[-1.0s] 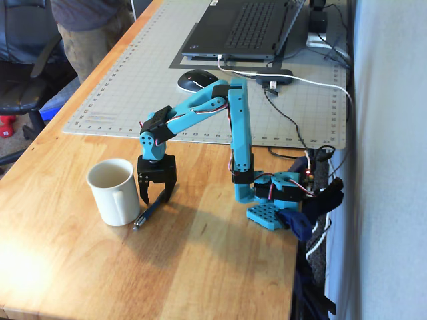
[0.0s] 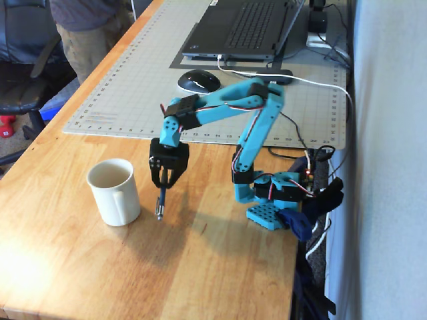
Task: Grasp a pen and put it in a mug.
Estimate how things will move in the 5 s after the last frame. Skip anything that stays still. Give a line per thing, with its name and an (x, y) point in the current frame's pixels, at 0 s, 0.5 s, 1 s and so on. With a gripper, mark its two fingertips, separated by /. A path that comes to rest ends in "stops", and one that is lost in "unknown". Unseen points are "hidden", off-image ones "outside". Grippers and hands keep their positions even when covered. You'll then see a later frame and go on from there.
blue pen with silver end: (162, 193) (147, 164) (118, 135) (99, 137) (101, 147) (104, 159) (109, 182) (111, 195) stops
black robot gripper: (159, 187)/(167, 188) (145, 156)/(152, 159) (120, 130)/(123, 141) (103, 136)/(101, 147) (105, 145)/(103, 156) (108, 153)/(106, 164) (112, 152)/(114, 165) (130, 160)/(138, 173) (172, 176)/(186, 182) (187, 184)/(194, 188) (190, 189)/(195, 191)

